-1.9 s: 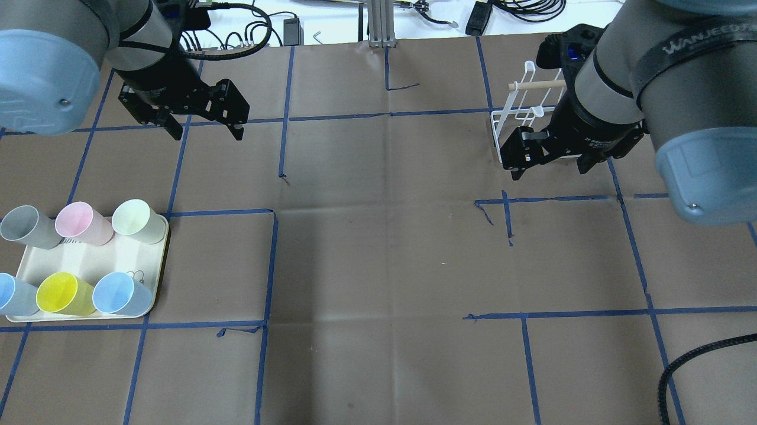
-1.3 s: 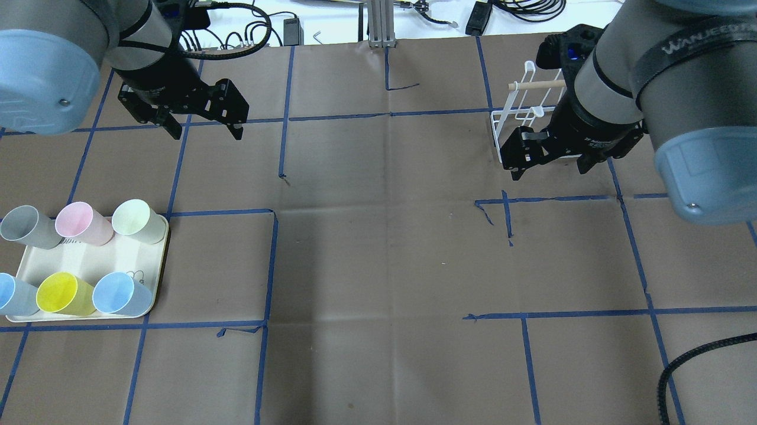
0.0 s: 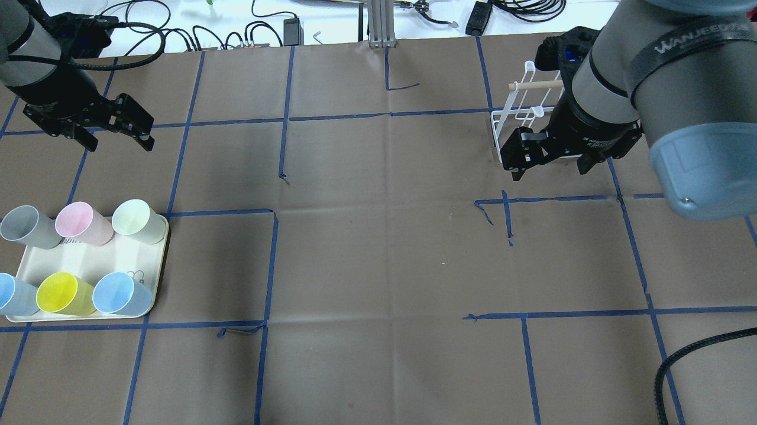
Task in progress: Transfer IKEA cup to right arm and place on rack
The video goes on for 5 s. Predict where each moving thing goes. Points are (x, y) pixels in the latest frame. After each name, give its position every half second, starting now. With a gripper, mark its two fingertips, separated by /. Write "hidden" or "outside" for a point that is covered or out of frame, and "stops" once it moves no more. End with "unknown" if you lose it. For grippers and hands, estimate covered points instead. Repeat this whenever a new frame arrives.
white cup: (138, 222) (138, 222) (138, 222) (138, 222) (138, 222) (138, 222) (132, 220) (109, 202) (95, 167) (140, 118) (205, 65)
robot's left gripper: (97, 147)/(149, 147) (92, 164)/(140, 164) (116, 196)/(159, 195) (128, 219)/(169, 217) (126, 225)/(167, 223) (134, 223)/(162, 222) (144, 217)/(146, 217) (126, 198)/(127, 198) (98, 160)/(99, 160) (142, 104)/(143, 104) (205, 50)/(205, 50)
robot's right gripper: (516, 175)/(576, 170) (515, 176)/(575, 171) (514, 177)/(574, 172) (490, 149)/(548, 156) (457, 120)/(500, 153) (446, 120)/(475, 164) (438, 118)/(461, 162) (435, 108)/(455, 151) (436, 105)/(454, 148) stops

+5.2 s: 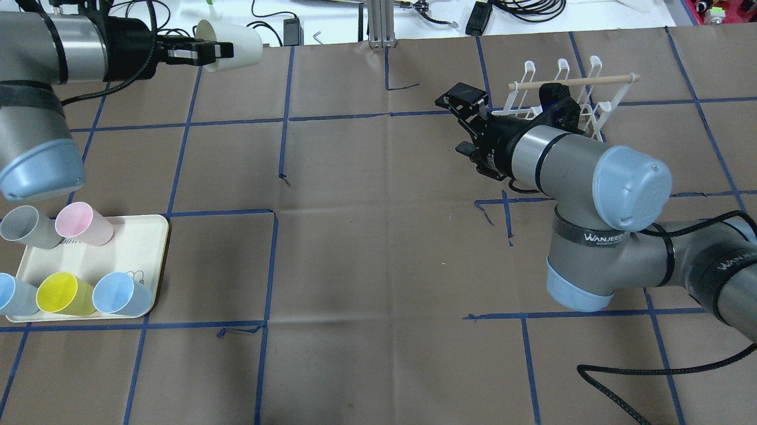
white cup: (229, 46) (284, 76) (332, 105) (353, 119) (355, 120) (358, 120) (360, 120) (358, 119) (357, 117) (369, 108) (385, 96)
robot's left gripper: (231, 50)/(232, 50) (285, 90)/(286, 90) (331, 121)/(332, 122) (350, 136)/(351, 137) (356, 139)/(357, 140) (357, 139)/(357, 140) (357, 139)/(357, 140) (356, 138)/(357, 139) (356, 137)/(357, 138) (348, 126)/(359, 141) (327, 115)/(353, 149)
robot's right gripper: (441, 101)/(458, 144) (444, 107)/(462, 150) (442, 107)/(456, 152) (419, 99)/(425, 150) (391, 91)/(397, 144) (381, 90)/(386, 143) (368, 89)/(375, 140) (365, 90)/(371, 138) (364, 94)/(369, 132) (363, 95)/(368, 132) (368, 87)/(373, 124)

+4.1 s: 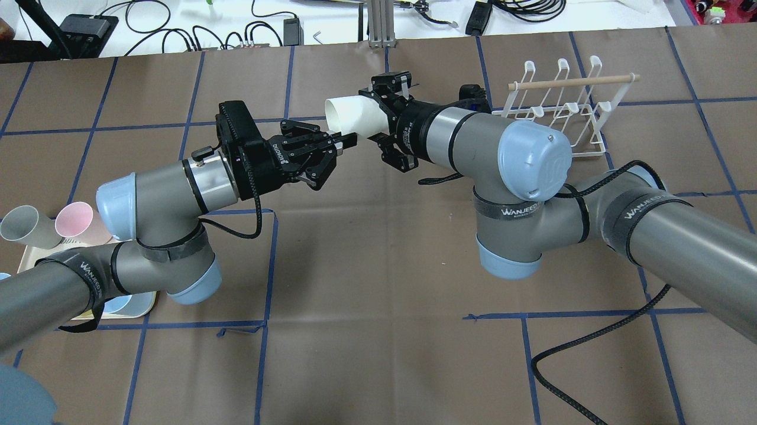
white cup: (357, 117) (374, 105) (390, 92) (407, 79) (451, 55) (495, 31) (520, 27) (532, 35) (532, 51) (528, 70) (522, 84)
robot's left gripper: (355, 136)/(356, 137) (343, 122)/(360, 145) (315, 111)/(342, 143) (254, 89)/(282, 113) (222, 67)/(253, 68) (220, 88)/(261, 78) (189, 121)/(241, 111) (174, 141)/(231, 133) (151, 180)/(210, 178) (72, 226)/(129, 226) (52, 254)/(105, 256)
robot's right gripper: (364, 94)/(368, 132) (364, 94)/(368, 132) (372, 77)/(380, 113) (410, 48)/(427, 78) (465, 25)/(492, 40) (490, 2)/(521, 6) outside (518, 21)/(549, 17) (518, 35)/(548, 32) (519, 43)/(548, 41) (516, 46)/(557, 43)

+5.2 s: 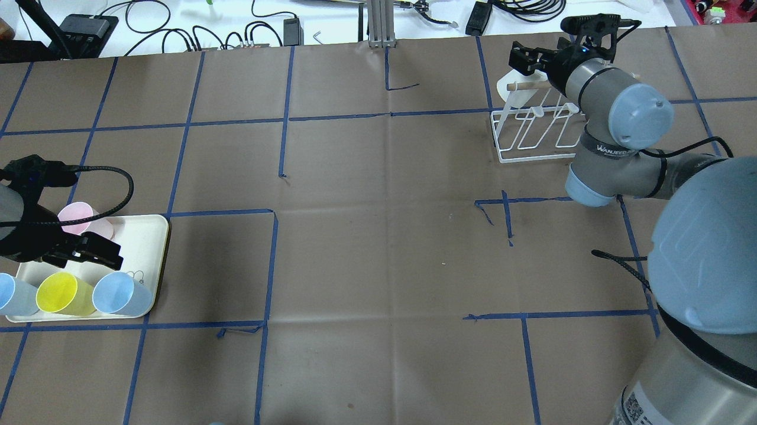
light blue cup: (122, 294) (122, 294) (121, 294) (119, 294) (99, 272) (55, 222) (66, 144) (143, 58) (230, 13) (294, 17) (327, 42)
robot's left gripper: (68, 262)/(119, 264) (104, 283)/(150, 285) (114, 294)/(157, 294) (117, 295)/(150, 294) (120, 282)/(122, 282) (70, 226)/(71, 226) (69, 142)/(70, 143) (142, 49)/(143, 49) (231, 13)/(232, 13) (292, 25)/(292, 25) (334, 80)/(335, 81)
robot's right gripper: (516, 46)/(558, 42) (517, 39)/(560, 36) (511, 23)/(555, 19) (506, 10)/(552, 6) (478, 17)/(525, 18) (477, 36)/(511, 68) (490, 61)/(502, 106) (496, 68)/(498, 116) (495, 70)/(496, 119) (491, 72)/(488, 122) (482, 83)/(476, 132)

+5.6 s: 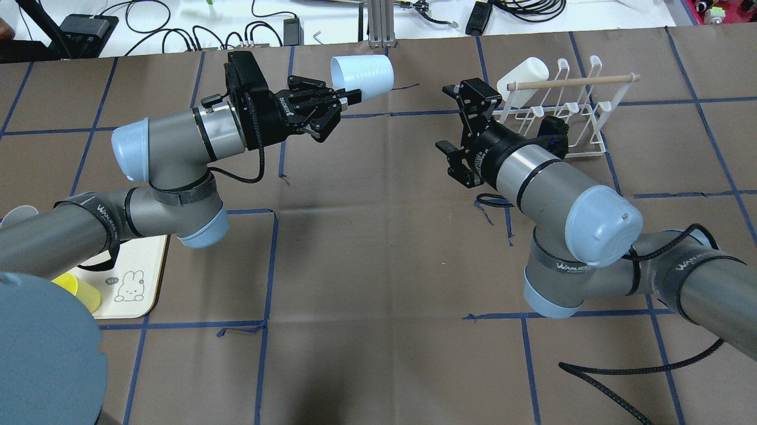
light blue cup: (362, 77) (365, 78) (370, 80) (372, 80) (373, 80) (373, 80) (372, 81) (371, 83) (373, 81) (381, 77) (422, 61)
robot's left gripper: (359, 93)/(360, 93) (363, 94)/(364, 95) (367, 96)/(368, 97) (369, 97)/(370, 98) (369, 97)/(370, 98) (369, 97)/(370, 98) (369, 97)/(370, 97) (369, 95)/(370, 96) (358, 83)/(372, 103) (340, 75)/(364, 106) (282, 57)/(308, 82)
robot's right gripper: (448, 90)/(441, 140) (420, 83)/(415, 134) (397, 70)/(394, 122) (390, 57)/(388, 109) (383, 58)/(381, 109) (379, 57)/(378, 108) (376, 55)/(376, 102) (373, 61)/(373, 98) (373, 60)/(373, 97) (382, 54)/(383, 91) (421, 35)/(423, 72)

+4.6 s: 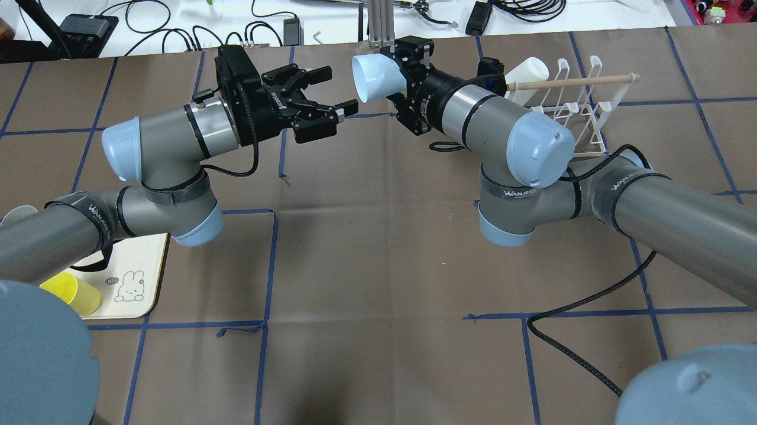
light blue cup: (382, 77) (431, 57) (473, 38) (523, 28) (571, 24) (608, 26) (615, 32) (609, 42) (603, 55) (591, 77) (588, 77)
robot's left gripper: (333, 73)/(357, 103) (274, 54)/(301, 76) (241, 35)/(277, 43) (244, 69)/(288, 68) (211, 111)/(261, 109) (189, 125)/(244, 124) (183, 135)/(240, 134) (183, 142)/(240, 141) (183, 148)/(240, 147) stops
robot's right gripper: (385, 52)/(386, 89) (432, 30)/(434, 67) (473, 11)/(485, 40) (511, 4)/(536, 16) (563, 9)/(595, 7) (595, 16)/(627, 10) (601, 24)/(632, 18) (593, 34)/(624, 29) (590, 42)/(620, 37) (587, 44)/(628, 38) (595, 28)/(636, 24)

